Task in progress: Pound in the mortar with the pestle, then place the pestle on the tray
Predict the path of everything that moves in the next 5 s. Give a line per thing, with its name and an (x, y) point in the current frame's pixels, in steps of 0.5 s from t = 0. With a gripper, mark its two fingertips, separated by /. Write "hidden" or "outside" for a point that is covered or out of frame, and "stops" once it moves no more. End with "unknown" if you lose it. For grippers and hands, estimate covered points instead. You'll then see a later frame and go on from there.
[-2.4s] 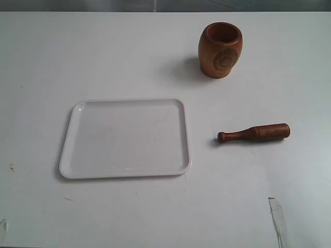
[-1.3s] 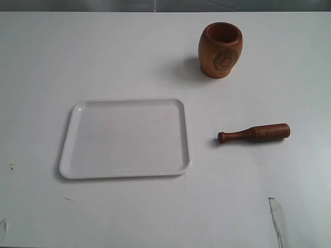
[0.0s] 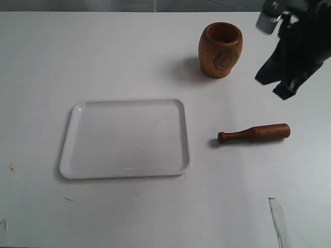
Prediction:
brown wooden pestle: (254, 133) (254, 133) (254, 133) (254, 133) (254, 134) (250, 139) (241, 100) (251, 17) hidden (206, 4) (221, 25)
robot's right gripper: (259, 81)/(259, 81) (233, 122)/(233, 118) (235, 144)/(235, 124) (232, 144)/(232, 127) (231, 142)/(232, 126) (234, 145)/(234, 136) (218, 91)/(223, 82) outside outside outside outside

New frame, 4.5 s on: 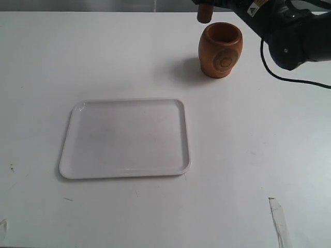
brown wooden pestle: (206, 4) (221, 25) (223, 23) (223, 24) (222, 26) (224, 9) (220, 31) (232, 1) (218, 32) (169, 72) (126, 111)
robot's right gripper: outside outside outside outside outside outside (211, 5)/(221, 2) outside (207, 12)/(217, 8) (132, 15)/(139, 2) (104, 113)/(107, 101)

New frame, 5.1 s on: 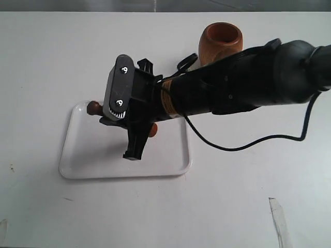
brown wooden pestle: (123, 119) (134, 135) (136, 135) (134, 137) (132, 139) (132, 141) stops
robot's right gripper: (102, 121)/(105, 109) (111, 140)/(114, 129) (112, 138)/(118, 120) (108, 118)/(112, 109) outside outside outside outside outside outside outside

